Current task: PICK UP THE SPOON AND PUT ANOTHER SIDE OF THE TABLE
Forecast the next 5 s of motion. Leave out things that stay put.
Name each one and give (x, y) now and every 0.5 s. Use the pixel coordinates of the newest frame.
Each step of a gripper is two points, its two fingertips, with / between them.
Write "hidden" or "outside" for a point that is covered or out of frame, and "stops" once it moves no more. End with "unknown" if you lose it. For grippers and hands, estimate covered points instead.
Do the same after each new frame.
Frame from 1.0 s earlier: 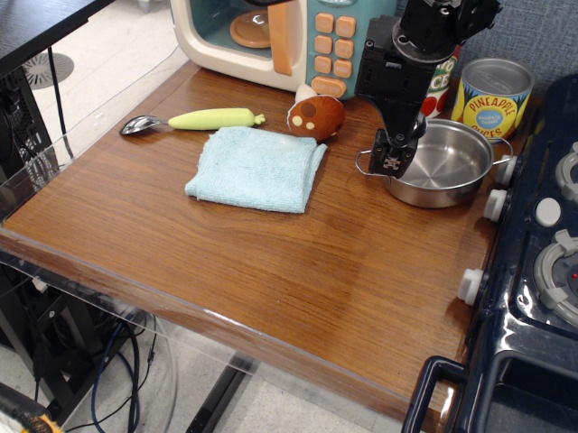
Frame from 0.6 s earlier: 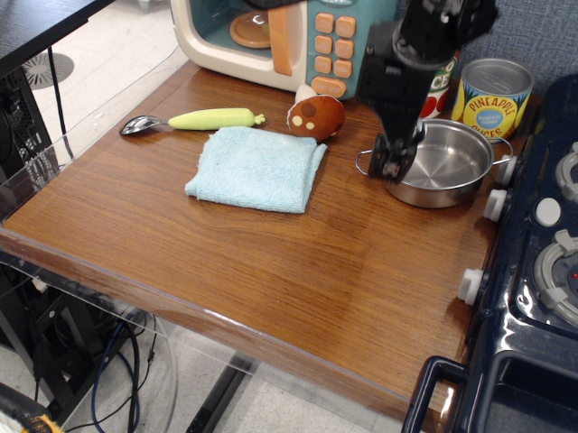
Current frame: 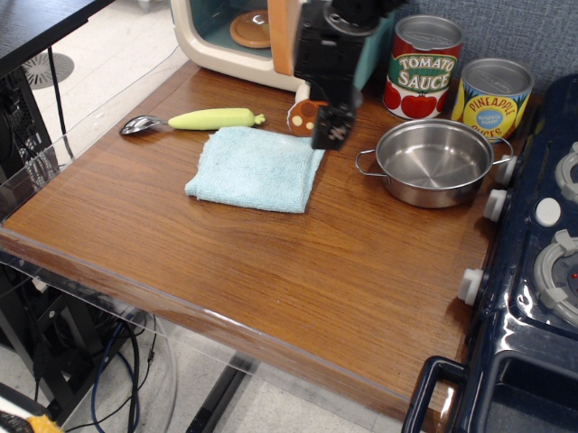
spoon with green handle: (195, 121) (195, 121) (195, 121) (195, 121) (194, 120) (200, 114) (228, 75) (277, 68) (324, 124) (329, 237) (330, 299)
black robot gripper: (327, 147)/(343, 112) (259, 139)/(269, 106) (223, 136)/(233, 105) (206, 138)/(217, 107) (199, 133)/(206, 115) (204, 126)/(210, 108) (228, 88)/(235, 69) (272, 85)/(278, 65) (316, 146)/(323, 124) (314, 260)/(325, 235) (317, 322)/(329, 295)

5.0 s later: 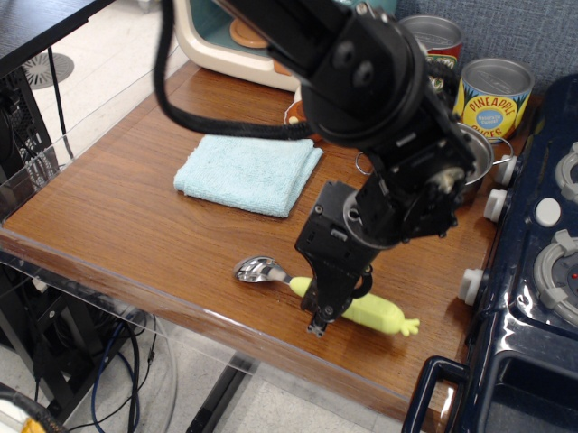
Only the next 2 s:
black robot gripper: (317, 322)/(329, 295) (314, 324)/(337, 292) (312, 327)/(343, 290) (320, 284)/(349, 247) (334, 225)/(359, 187)

